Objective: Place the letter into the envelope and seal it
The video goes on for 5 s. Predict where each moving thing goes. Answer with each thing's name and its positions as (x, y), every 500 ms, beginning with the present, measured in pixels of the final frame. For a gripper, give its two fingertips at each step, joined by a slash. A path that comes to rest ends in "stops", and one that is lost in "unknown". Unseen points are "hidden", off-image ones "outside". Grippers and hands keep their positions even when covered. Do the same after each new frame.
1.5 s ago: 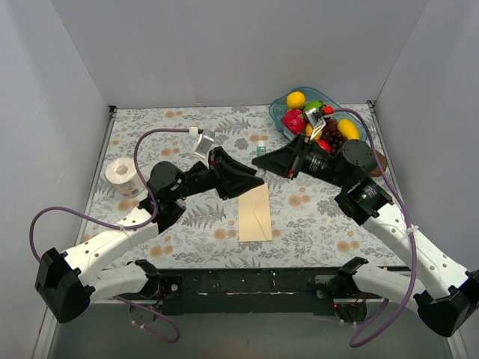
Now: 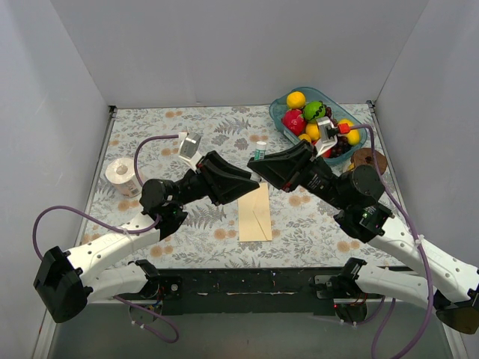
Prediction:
robot's left gripper: (259, 177)/(258, 181) (258, 178)/(256, 182) (257, 176)/(255, 180) (256, 176)/(254, 180) (255, 177)/(252, 180) (256, 177)/(253, 181) (258, 180)/(255, 184) (250, 165)/(233, 188) (212, 156)/(216, 168) (211, 163)/(228, 167) (207, 164)/(226, 168)
robot's right gripper: (249, 160)/(250, 158) (249, 162)/(250, 160) (249, 161)/(250, 159) (248, 163)/(249, 160) (246, 165)/(247, 161) (244, 167)/(246, 164) (246, 171)/(248, 168) (231, 186)/(233, 183) (264, 147)/(269, 146) (283, 170)/(287, 169) (282, 191)/(286, 190)

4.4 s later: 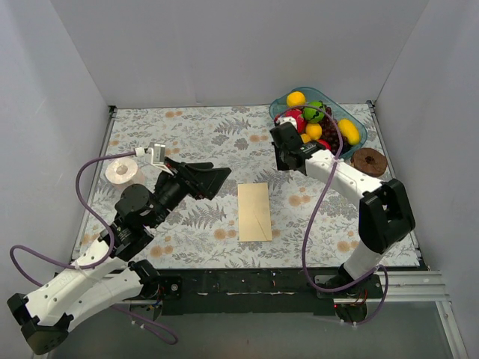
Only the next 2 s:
robot's left gripper: (212, 163)/(229, 167) (207, 164)/(226, 168) (207, 165)/(227, 169) (205, 165)/(228, 167) (208, 159)/(234, 158)
robot's right gripper: (282, 164)/(286, 163) (283, 189)/(287, 188) (279, 191)/(284, 190) (276, 191)/(286, 189) (277, 159)/(291, 157)

